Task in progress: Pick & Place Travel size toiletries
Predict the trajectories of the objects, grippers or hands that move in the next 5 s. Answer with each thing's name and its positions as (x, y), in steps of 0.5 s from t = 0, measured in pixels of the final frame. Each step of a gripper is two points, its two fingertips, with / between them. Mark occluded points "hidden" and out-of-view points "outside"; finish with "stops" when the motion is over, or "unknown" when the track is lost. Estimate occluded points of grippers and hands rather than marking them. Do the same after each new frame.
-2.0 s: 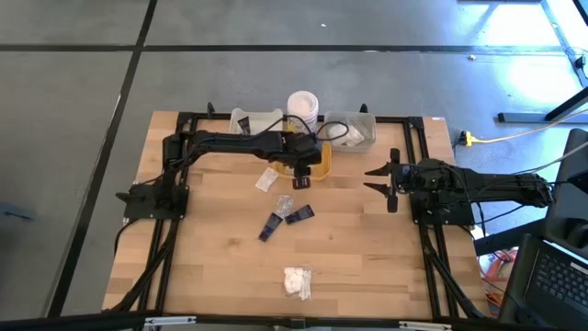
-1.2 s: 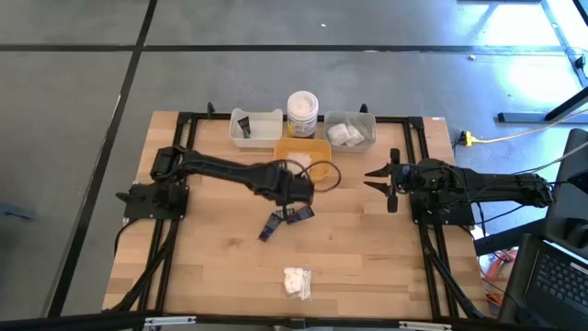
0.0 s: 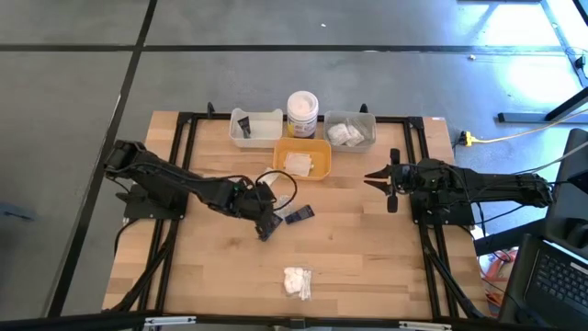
dark navy toiletry tube: (270, 227) (270, 227) (270, 227) (270, 227) (270, 227) (270, 227) (266, 224) (262, 222) (263, 220) (281, 223) (301, 229)
robot's left gripper: (264, 201)/(270, 211) (267, 213)/(274, 224) (270, 218)/(277, 230) (269, 215)/(278, 230) (269, 216)/(278, 231) (266, 213)/(275, 228) (265, 214)/(272, 225) (264, 215)/(270, 225) (265, 214)/(270, 223) (284, 214)/(288, 224) (309, 231)/(309, 241)
robot's right gripper: (364, 181)/(365, 177) (364, 181)/(364, 177) (364, 182)/(365, 177) (364, 183)/(365, 176) (364, 183)/(365, 175) (364, 184)/(365, 175) (364, 184)/(365, 174) (364, 185)/(365, 174) (364, 184)/(365, 174) (362, 179)/(363, 171) (356, 207)/(354, 200)

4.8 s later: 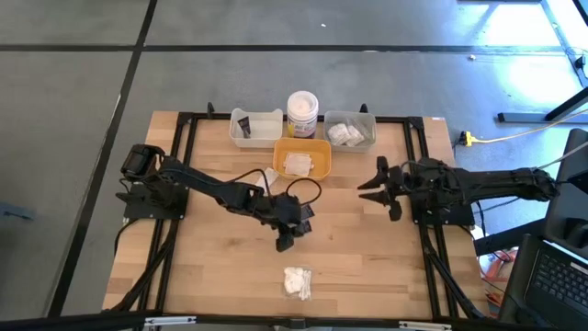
dark navy toiletry tube: (300, 227) (302, 231) (304, 234) (307, 238) (309, 234) (310, 231) (310, 229) (310, 227) (314, 230) (319, 233) (324, 236)
robot's left gripper: (301, 224)/(302, 234) (316, 237)/(312, 246) (317, 233)/(313, 241) (316, 233)/(313, 241) (320, 226)/(316, 233) (321, 224)/(317, 232) (322, 222)/(318, 229) (322, 221)/(319, 229) (323, 220)/(317, 230) (318, 224)/(312, 236) (317, 225)/(311, 236)
robot's right gripper: (359, 196)/(357, 189) (349, 215)/(347, 207) (331, 216)/(330, 209) (327, 230)/(325, 221) (327, 229)/(326, 222) (327, 226)/(326, 221) (326, 223)/(325, 217) (325, 220)/(325, 220) (331, 224)/(331, 224) (339, 224)/(339, 224) (340, 229)/(340, 229)

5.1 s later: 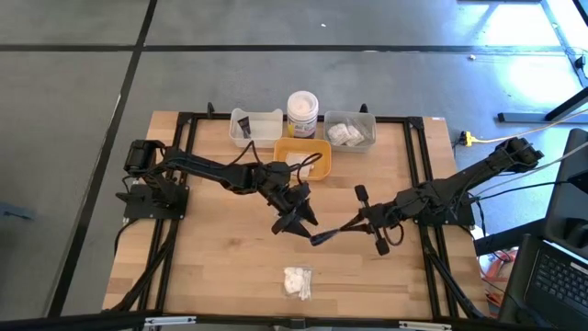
dark navy toiletry tube: (325, 236) (320, 225) (314, 223) (311, 226) (310, 225) (310, 223) (308, 214) (305, 204) (303, 195) (305, 192) (306, 191)
robot's left gripper: (317, 225)/(310, 236) (320, 214)/(317, 230) (321, 212)/(317, 228) (322, 205)/(320, 220) (321, 212)/(320, 218) (320, 216)/(320, 216) (318, 204)/(318, 204) (299, 192)/(299, 192) (293, 189)/(293, 190) (296, 187)/(296, 187) (297, 184)/(297, 184)
robot's right gripper: (340, 230)/(340, 230) (335, 220)/(335, 220) (323, 223)/(323, 223) (322, 221)/(322, 221) (322, 220)/(322, 220) (322, 220)/(322, 220) (344, 219)/(344, 210) (332, 212)/(333, 197) (316, 206)/(317, 189) (309, 203)/(310, 188) (305, 200)/(306, 185)

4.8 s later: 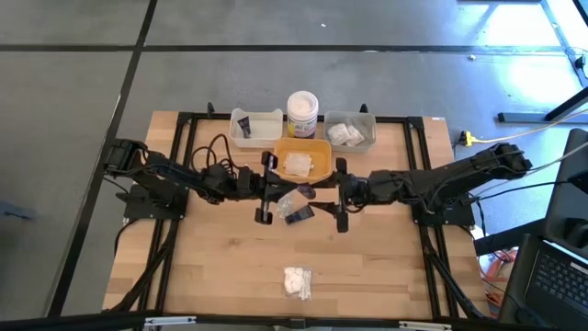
dark navy toiletry tube: (306, 190) (307, 191) (308, 191) (308, 190) (310, 198) (315, 216) (320, 227) (318, 226) (312, 223) (306, 221) (306, 217)
robot's left gripper: (297, 184)/(297, 185) (299, 185)/(299, 185) (299, 185)/(299, 185) (299, 185)/(299, 185) (299, 184)/(299, 189) (288, 183)/(286, 196) (283, 203)/(282, 213) (293, 221)/(293, 232) stops
robot's right gripper: (308, 203)/(309, 187) (303, 200)/(305, 185) (304, 201)/(304, 188) (304, 200)/(304, 189) (305, 202)/(305, 192) (314, 222)/(314, 212) (321, 227)/(320, 219) (320, 227)/(320, 219) (314, 226)/(313, 217) (308, 224)/(307, 214) (309, 221)/(307, 210)

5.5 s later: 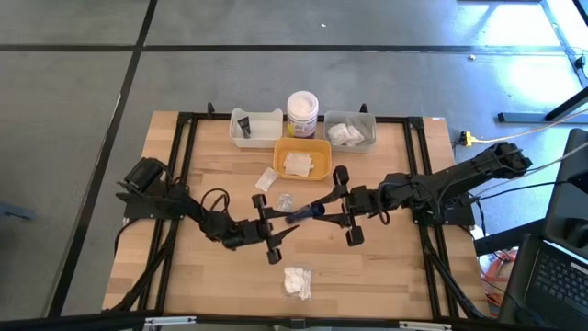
dark navy toiletry tube: (307, 212) (307, 213) (308, 213) (308, 213) (305, 209) (297, 197) (277, 155) (259, 103) (265, 87) (277, 80) (270, 86)
robot's left gripper: (295, 215)/(298, 226) (291, 219)/(294, 229) (292, 219)/(294, 226) (293, 219)/(294, 224) (294, 221)/(294, 221) (282, 209)/(282, 209) (261, 171)/(261, 171) (244, 119)/(244, 119) (253, 97)/(253, 97) (267, 91)/(267, 91) (259, 91)/(259, 91)
robot's right gripper: (313, 217)/(311, 205) (313, 217)/(311, 206) (314, 218)/(311, 207) (314, 217)/(311, 206) (314, 218)/(311, 206) (314, 229)/(310, 207) (328, 222)/(329, 208) (333, 215)/(334, 210) (333, 213)/(333, 212) stops

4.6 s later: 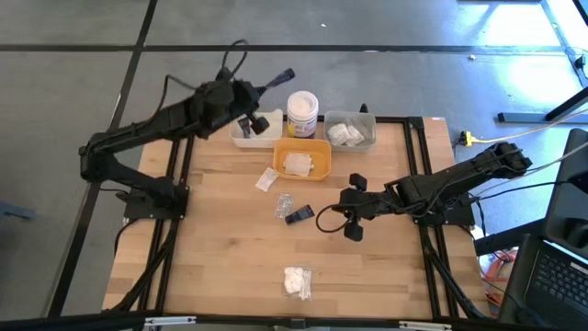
dark navy toiletry tube: (279, 79) (267, 88) (262, 89) (260, 91) (257, 94) hidden (252, 119) hidden hidden (253, 127) (254, 129)
robot's left gripper: (264, 88)/(264, 88) (256, 92)/(256, 92) (248, 93)/(248, 93) (256, 80)/(256, 80) (256, 97)/(256, 97) (253, 111)/(253, 111) (252, 124)/(252, 124) (253, 116)/(253, 116) (256, 122)/(256, 122) (250, 127)/(250, 127) (250, 126)/(250, 126)
robot's right gripper: (333, 209)/(333, 209) (334, 206)/(334, 206) (341, 189)/(341, 188) stops

